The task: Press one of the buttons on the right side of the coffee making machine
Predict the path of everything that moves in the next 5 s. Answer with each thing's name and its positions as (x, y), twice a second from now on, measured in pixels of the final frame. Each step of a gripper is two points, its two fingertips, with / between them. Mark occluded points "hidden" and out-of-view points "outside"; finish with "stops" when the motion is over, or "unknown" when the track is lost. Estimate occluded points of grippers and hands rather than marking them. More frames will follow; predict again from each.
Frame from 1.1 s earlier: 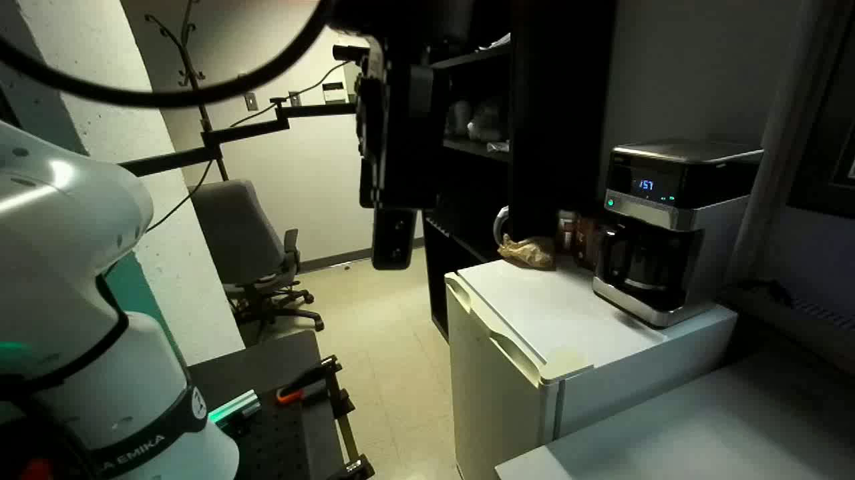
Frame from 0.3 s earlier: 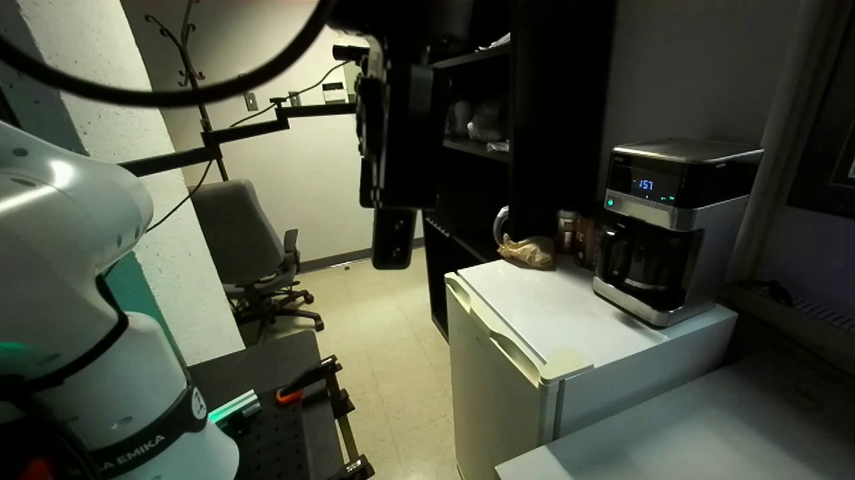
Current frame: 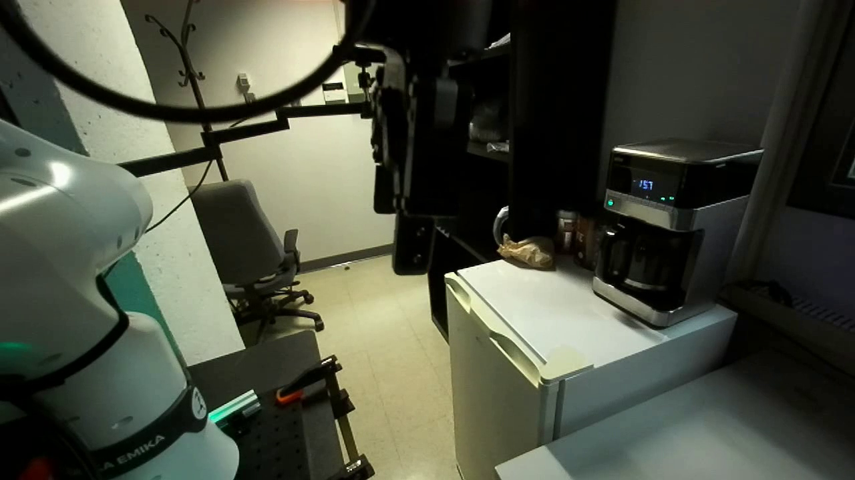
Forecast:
gripper: (407, 277)/(388, 221) (507, 284)/(459, 239) (568, 263)/(523, 244) (591, 243)/(583, 242) (614, 232)/(613, 232) (643, 216)/(642, 216) (649, 207)/(649, 207) (653, 205)/(653, 205) (662, 205)/(661, 205) stops

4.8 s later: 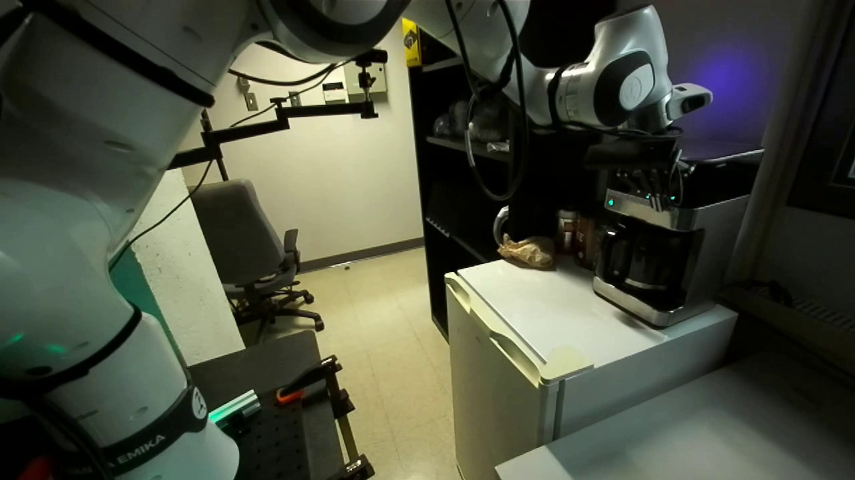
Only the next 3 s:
gripper: (663, 210)/(663, 210) (663, 210)/(663, 210) (661, 213)/(661, 213) (660, 219)/(659, 218) (660, 215)/(659, 215) (655, 190)/(655, 190) (633, 205)/(633, 205)

